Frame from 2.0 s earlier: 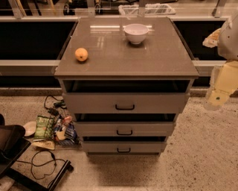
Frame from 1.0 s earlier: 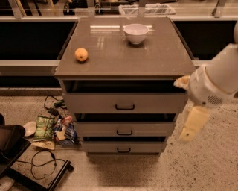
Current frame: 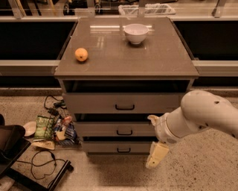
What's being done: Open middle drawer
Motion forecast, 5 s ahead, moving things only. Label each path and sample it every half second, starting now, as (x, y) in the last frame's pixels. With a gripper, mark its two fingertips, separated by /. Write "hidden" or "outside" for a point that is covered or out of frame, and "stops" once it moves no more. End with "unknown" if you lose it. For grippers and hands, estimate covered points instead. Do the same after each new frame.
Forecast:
robot gripper: (148, 117)/(149, 166) (146, 122)/(148, 170) (138, 135)/(143, 179) (139, 134)/(143, 176) (144, 126)/(147, 165) (144, 122)/(147, 159) (144, 121)/(147, 157) (145, 120)/(147, 153) (145, 122)/(147, 147) (146, 123)/(146, 142) (149, 127)/(149, 135)

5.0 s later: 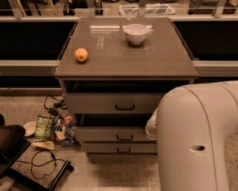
robot gripper: (149, 127)/(149, 135) (149, 127)/(149, 135) (149, 127)/(149, 135) (149, 127)/(149, 135) (149, 125)/(149, 140) (149, 123)/(149, 146) (149, 120)/(149, 152) (148, 122)/(148, 150) (149, 130)/(149, 142) (154, 135)/(154, 147) (155, 134)/(155, 153)

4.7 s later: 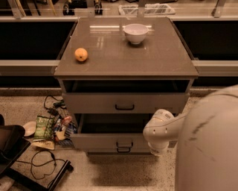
gray drawer with black handle: (125, 132) (125, 132) (125, 132) (125, 132) (125, 132) (125, 132) (125, 134) (125, 137) (125, 138) stops
robot gripper: (155, 137)/(155, 149) (154, 133)/(154, 155) (153, 126)/(152, 157) (151, 122)/(150, 156) (152, 123)/(151, 157) (152, 126)/(151, 157) (152, 134)/(151, 153) (152, 141)/(152, 150) (152, 143)/(152, 152) (152, 145)/(152, 154) (152, 144)/(151, 159)

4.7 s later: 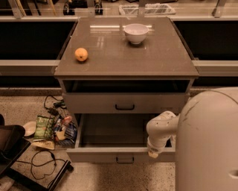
gray drawer with black handle: (125, 139) (125, 140) (125, 140) (125, 141) (125, 143) (125, 145) (125, 146) stops
robot gripper: (152, 146)/(152, 155) (151, 143)/(150, 161) (151, 140)/(149, 168) (152, 141)/(150, 173) (156, 151)/(155, 175) (159, 160)/(158, 176) (159, 163)/(159, 174) (159, 165)/(159, 173) (159, 165)/(159, 173) (158, 162)/(157, 178) (157, 155)/(154, 190)

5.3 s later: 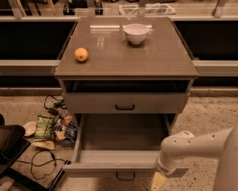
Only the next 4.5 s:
gray drawer with black handle: (125, 147) (125, 149) (125, 153) stops
robot gripper: (158, 154)/(154, 190) (159, 166)/(156, 190) (160, 177)/(158, 187) (160, 177)/(159, 187) (160, 177)/(158, 188) (159, 176)/(158, 189) (159, 175)/(157, 190) (159, 168)/(155, 190) (160, 163)/(157, 190) (173, 137)/(167, 176)

